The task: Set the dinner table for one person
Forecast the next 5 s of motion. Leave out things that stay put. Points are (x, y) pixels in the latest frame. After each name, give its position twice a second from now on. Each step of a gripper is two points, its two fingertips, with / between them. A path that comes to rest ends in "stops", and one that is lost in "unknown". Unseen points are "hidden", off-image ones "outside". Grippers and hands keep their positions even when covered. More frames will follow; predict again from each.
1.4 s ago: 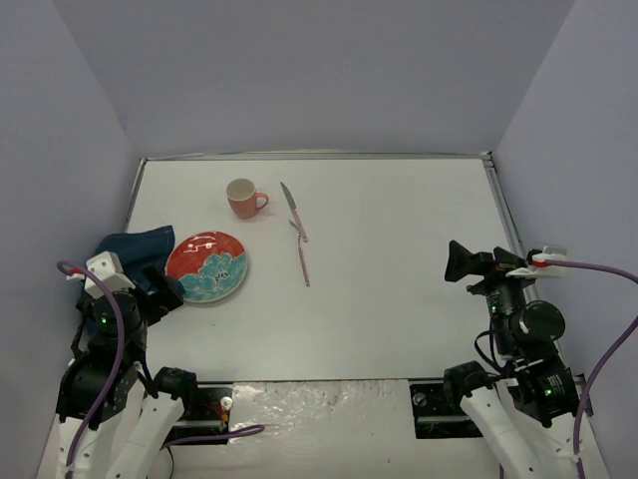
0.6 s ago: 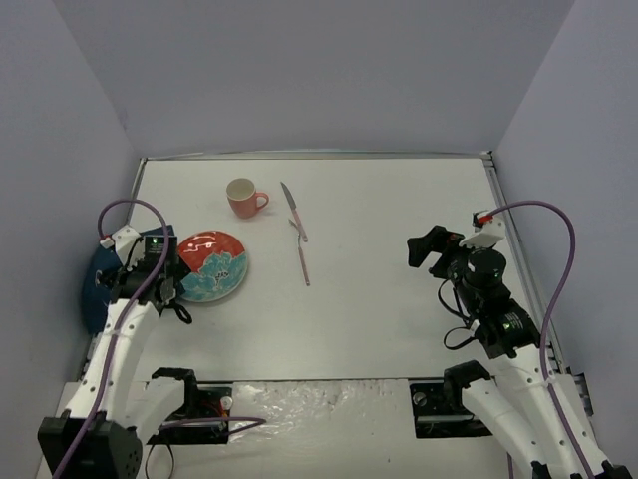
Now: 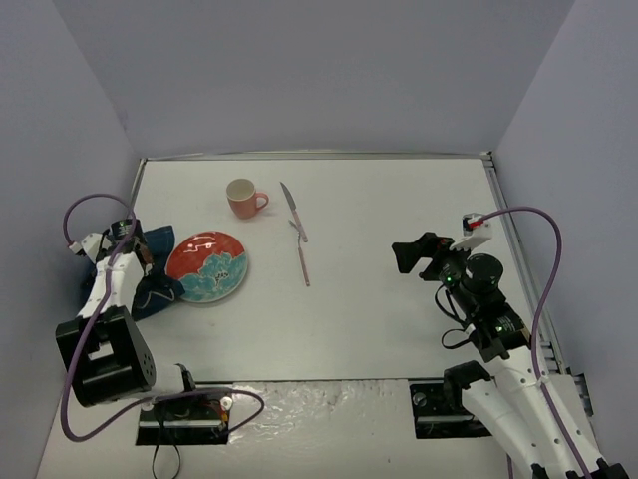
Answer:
blue cloth placemat: (130, 276) (219, 256) (307, 237) (374, 242) (399, 292) (399, 292) (399, 292) (399, 292) (399, 292) (401, 292) (402, 289)
robot's left gripper: (114, 307)/(137, 278) (114, 285)/(116, 283) (232, 196)/(234, 195) (343, 217)/(357, 221) (318, 239)/(353, 250) (274, 276)/(309, 281) (274, 284)/(308, 285) (286, 287)/(317, 288) (299, 285)/(317, 287) (302, 293)/(310, 294) (302, 298)/(304, 298)
robot's right gripper: (394, 244)/(426, 246) (393, 245)/(425, 247) (399, 234)/(433, 237) (431, 233)/(469, 246) (424, 256)/(459, 272) (431, 243)/(460, 259) (426, 242)/(457, 252) (422, 240)/(453, 248) (421, 240)/(452, 248) (419, 236)/(451, 243) (430, 238)/(434, 239)

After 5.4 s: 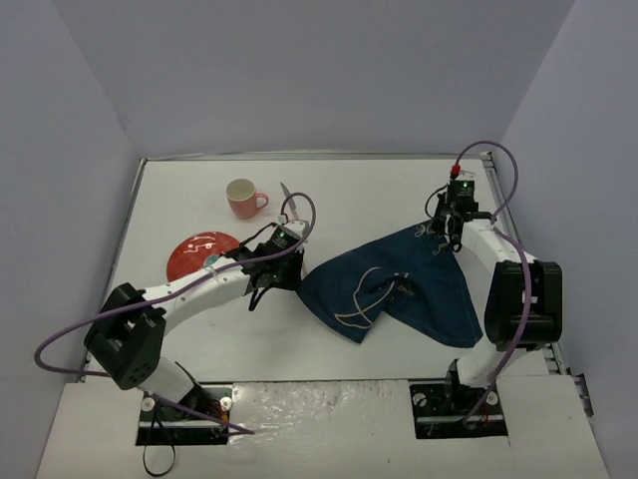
blue cloth placemat: (401, 283) (407, 239) (415, 214) (412, 241) (410, 265) (410, 267) (409, 267) (409, 267) (402, 253) (396, 242) (394, 241)
robot's left gripper: (299, 283)/(301, 283) (305, 244)/(306, 244) (311, 221)/(313, 222) (304, 202)/(306, 203) (318, 229)/(320, 229) (314, 212)/(329, 215) (288, 167)/(326, 173) (218, 238)/(258, 242) (200, 243)/(240, 244) (190, 246)/(230, 244) (189, 244)/(229, 242)
robot's right gripper: (439, 226)/(440, 226) (475, 180)/(476, 181) (521, 156)/(523, 157) (543, 144)/(546, 145) (477, 194)/(478, 194) (451, 179)/(464, 181) (446, 186)/(478, 195) (418, 230)/(451, 238) (405, 226)/(437, 229) (391, 210)/(421, 207) (384, 208)/(412, 199)

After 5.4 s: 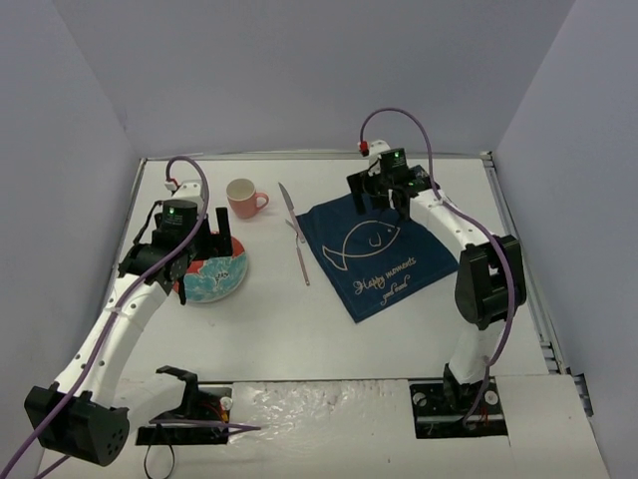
blue cloth placemat: (393, 241) (397, 244) (402, 249) (406, 251) (404, 249) stops
robot's left gripper: (187, 244)/(227, 241) (188, 246)/(228, 242) (189, 245)/(228, 241) (189, 246)/(229, 242) (189, 246)/(229, 242) (188, 246)/(228, 241) (187, 246)/(227, 241) (187, 246)/(227, 241) (186, 246)/(226, 241) (180, 257)/(219, 248) (163, 300)/(190, 273)
robot's right gripper: (359, 206)/(390, 194) (359, 261)/(390, 258) (373, 268)/(406, 267) (387, 214)/(420, 216) (386, 222)/(416, 218) (379, 216)/(407, 210) (386, 216)/(414, 207) (385, 218)/(413, 209) (374, 211)/(406, 204) (360, 233)/(393, 228) (359, 241)/(389, 236)

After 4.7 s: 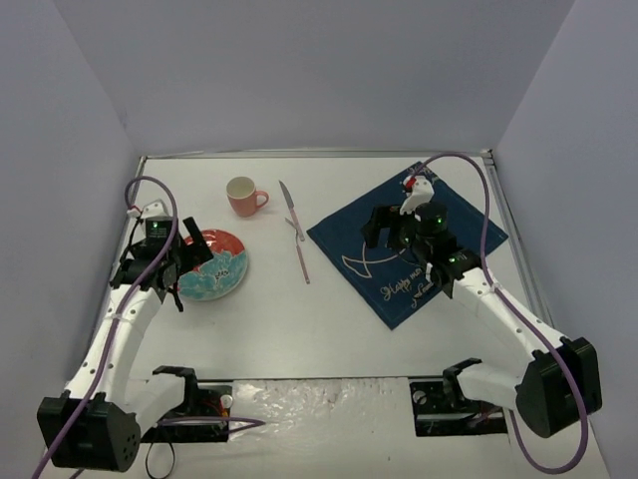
red and teal plate: (206, 266) (206, 266) (206, 266) (206, 266) (209, 264) (218, 265) (227, 265) (250, 253) (309, 233) (365, 211) (386, 217)
robot's left gripper: (168, 270)/(203, 253) (165, 309)/(187, 279) (179, 306)/(191, 281) (184, 297)/(192, 279) (186, 292)/(187, 288) (186, 285)/(187, 283) (197, 284)/(198, 281) (211, 264)/(212, 262) (272, 240)/(274, 238) (334, 211)/(335, 210) (366, 216)/(367, 215)
robot's right gripper: (362, 230)/(394, 226) (351, 242)/(379, 235) (340, 254)/(361, 245) (339, 255)/(360, 244) (339, 255)/(359, 244) (339, 256)/(359, 245) (339, 256)/(359, 245) (341, 247)/(362, 238) (354, 237)/(380, 228) (364, 236)/(392, 229) (368, 234)/(398, 227)

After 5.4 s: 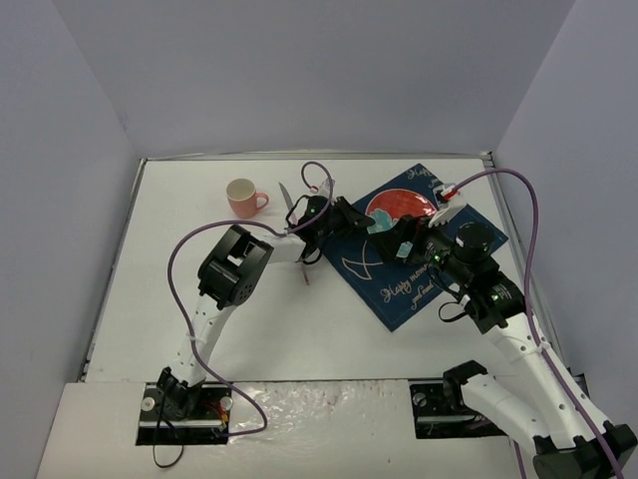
robot's left gripper: (374, 222)/(375, 221) (377, 224)/(379, 222) (376, 233)/(378, 231) (376, 231)/(383, 224) (369, 232)/(385, 218) (346, 217)/(373, 209) (235, 183)/(269, 175) (212, 196)/(239, 191) (222, 193)/(236, 191) (227, 196)/(236, 194) (230, 197)/(232, 197)
robot's right gripper: (369, 236)/(399, 229) (370, 235)/(400, 229) (370, 235)/(400, 229) (371, 236)/(401, 229) (372, 237)/(402, 230) (375, 237)/(406, 230) (373, 233)/(407, 222) (365, 235)/(397, 223) (365, 236)/(397, 222) (365, 236)/(397, 222) (356, 239)/(386, 225)

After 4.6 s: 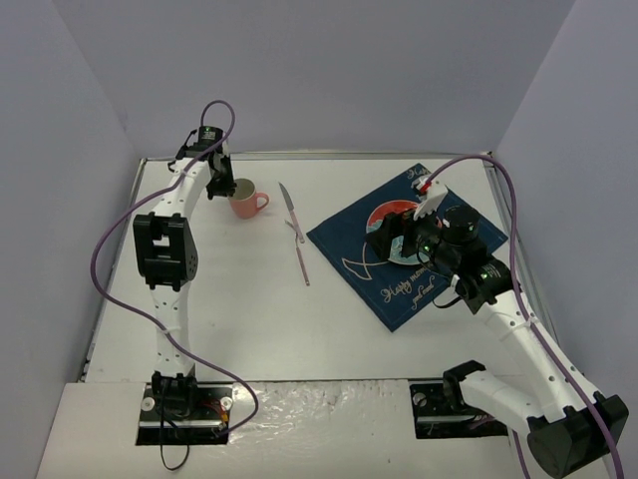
pink mug: (245, 199) (246, 201) (277, 200) (280, 209) (280, 211) (292, 210) (328, 207) (389, 178) (417, 163) (422, 163) (426, 164)
robot's left gripper: (229, 196)/(233, 195) (231, 197)/(234, 197) (259, 193)/(262, 193) (262, 204)/(265, 204) (264, 205)/(267, 205) (264, 205)/(267, 205) (221, 194)/(252, 194) (189, 228)/(227, 223) (191, 234)/(228, 229) stops
robot's right gripper: (365, 236)/(396, 222) (347, 241)/(376, 225) (308, 235)/(330, 209) (292, 233)/(309, 207) (290, 225)/(298, 212) (295, 221)/(297, 217) (329, 235)/(332, 232) (408, 184)/(411, 181) (421, 173)/(424, 170) (425, 168)/(428, 166) (430, 177)/(433, 175)

